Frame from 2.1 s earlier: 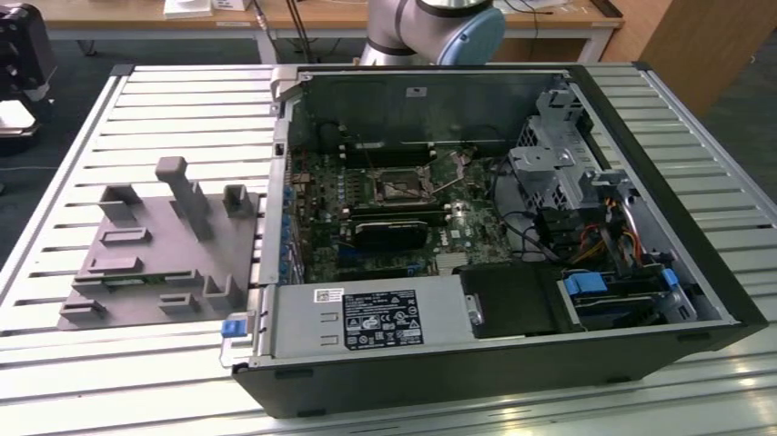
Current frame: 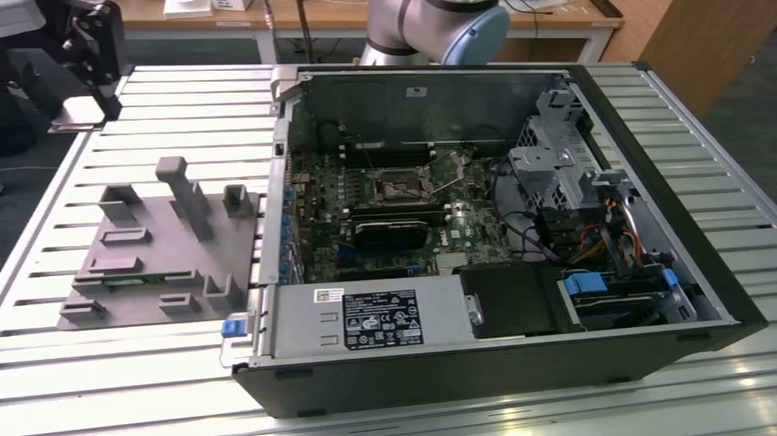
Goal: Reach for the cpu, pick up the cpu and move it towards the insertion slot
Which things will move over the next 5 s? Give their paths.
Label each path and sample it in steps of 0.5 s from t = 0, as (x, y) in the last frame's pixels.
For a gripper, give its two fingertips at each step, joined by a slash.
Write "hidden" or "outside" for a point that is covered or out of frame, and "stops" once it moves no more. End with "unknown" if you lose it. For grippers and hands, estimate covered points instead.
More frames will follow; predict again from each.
square silver cpu: (79, 114) (89, 113) (99, 113) (108, 113) (117, 113) (124, 113) (132, 112) (138, 111) (146, 111) (155, 111) (163, 111)
gripper: (124, 122)/(71, 122) (136, 122)/(83, 122) (145, 122)/(92, 122) (152, 121)/(100, 122) (161, 121)/(109, 122) (167, 121)/(116, 122) (174, 121)/(122, 122) (181, 121)/(130, 121) (189, 121)/(139, 121) (197, 121)/(147, 121) (207, 121)/(157, 121)

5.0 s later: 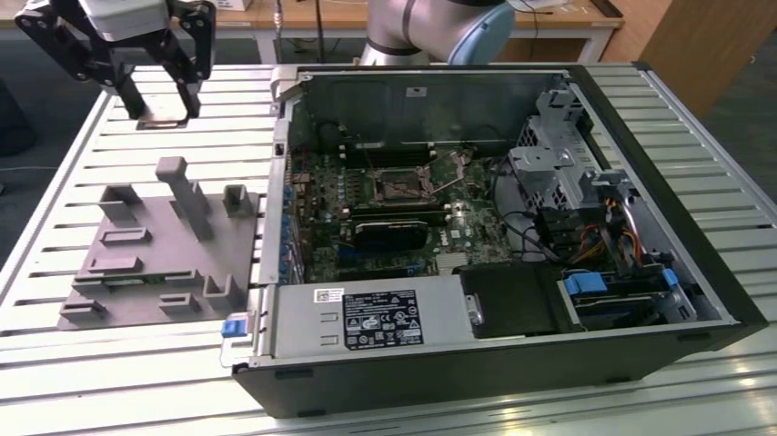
square silver cpu: (163, 111) (175, 111) (188, 110) (203, 110) (222, 110) (241, 109) (262, 108) (284, 107) (305, 107) (320, 104) (336, 101)
gripper: (207, 121)/(157, 121) (218, 121)/(169, 121) (231, 121)/(182, 121) (247, 121)/(199, 121) (266, 120)/(218, 121) (283, 120)/(236, 121) (300, 120)/(253, 121) (322, 119)/(276, 120) (344, 119)/(299, 120) (360, 116)/(316, 117) (374, 112)/(331, 113)

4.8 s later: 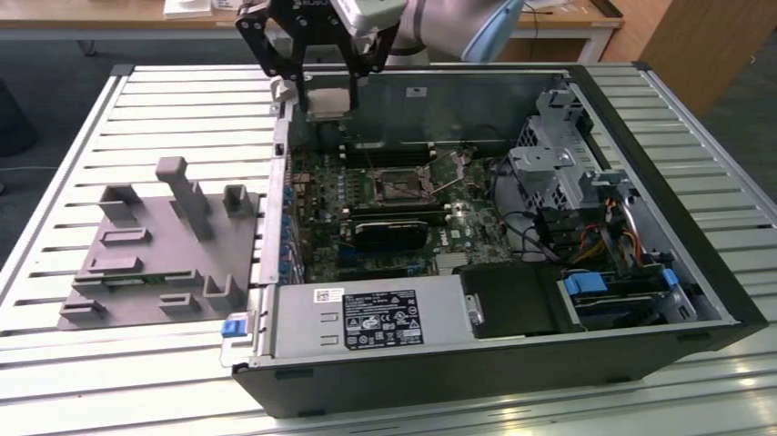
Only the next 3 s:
square silver cpu: (328, 103) (345, 99) (359, 97) (374, 95) (389, 94) (406, 93) (419, 92)
gripper: (369, 114)/(325, 115) (382, 110)/(340, 111) (398, 107)/(357, 108) (410, 105)/(370, 106) (426, 104)/(386, 105) (442, 104)/(403, 105) (454, 103)/(415, 104)

